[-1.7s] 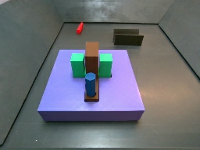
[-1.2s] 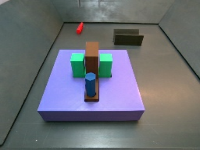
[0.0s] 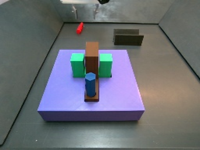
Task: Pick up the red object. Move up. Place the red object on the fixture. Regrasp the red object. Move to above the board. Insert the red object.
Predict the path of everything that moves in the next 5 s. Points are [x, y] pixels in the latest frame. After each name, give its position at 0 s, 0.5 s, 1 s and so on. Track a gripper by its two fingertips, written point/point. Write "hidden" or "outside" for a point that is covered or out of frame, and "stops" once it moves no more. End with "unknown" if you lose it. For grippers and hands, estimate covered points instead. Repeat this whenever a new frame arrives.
gripper: [94, 18]/[77, 18] [90, 22]/[74, 22] [89, 24]/[73, 24] [88, 26]/[72, 25] [88, 27]/[72, 26] [89, 28]/[73, 28] [88, 30]/[72, 29] [88, 31]/[72, 30] [87, 32]/[72, 31] [82, 32]/[75, 32] [81, 32]/[74, 31]

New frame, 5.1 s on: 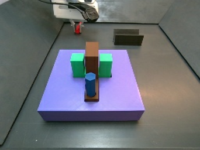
red peg: [78, 28] [78, 28] [78, 25] [80, 22] [90, 25] [100, 25] [110, 20] [121, 18] [129, 21] [134, 23] [134, 27]
gripper: [81, 32]/[74, 31] [81, 32]/[74, 31] [80, 24]/[73, 23] [84, 25]/[77, 24] [94, 28]/[86, 28] [105, 28]/[96, 29] [116, 21]/[106, 21] [126, 18]/[116, 18] [135, 21]/[125, 22] [142, 21]/[133, 22] [141, 26]/[132, 27]

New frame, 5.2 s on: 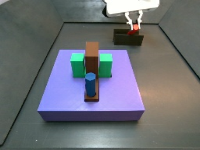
gripper: [140, 28]/[131, 30] [138, 29]/[129, 31] [137, 31]/[128, 32] [142, 30]/[123, 33] [148, 19]/[128, 23] [149, 20]/[128, 23] [149, 20]/[128, 22] [147, 20]/[126, 20] [145, 18]/[124, 19] [143, 28]/[123, 29] [141, 31]/[122, 31]

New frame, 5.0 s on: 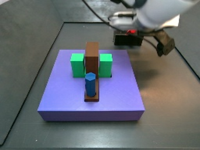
red peg: [131, 32] [131, 32] [131, 31] [131, 31] [132, 31] [134, 23] hidden hidden hidden hidden [98, 2]
gripper: [141, 31]/[122, 31] [141, 33]/[122, 34] [135, 33]/[127, 33] [135, 32]/[127, 32] [136, 33]/[127, 33] [139, 24]/[130, 24] outside outside outside outside outside

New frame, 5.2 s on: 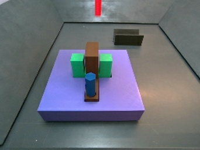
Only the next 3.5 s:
red peg: [98, 2] [96, 14] [94, 26] [93, 34] [92, 39] [92, 44] [93, 47] [93, 50]
gripper: outside [102, 13]/[87, 13] [101, 25]/[87, 25] [99, 31]/[86, 31] [98, 37]/[85, 36] [98, 42]/[86, 42] [99, 45]/[86, 44] [100, 49]/[87, 49]

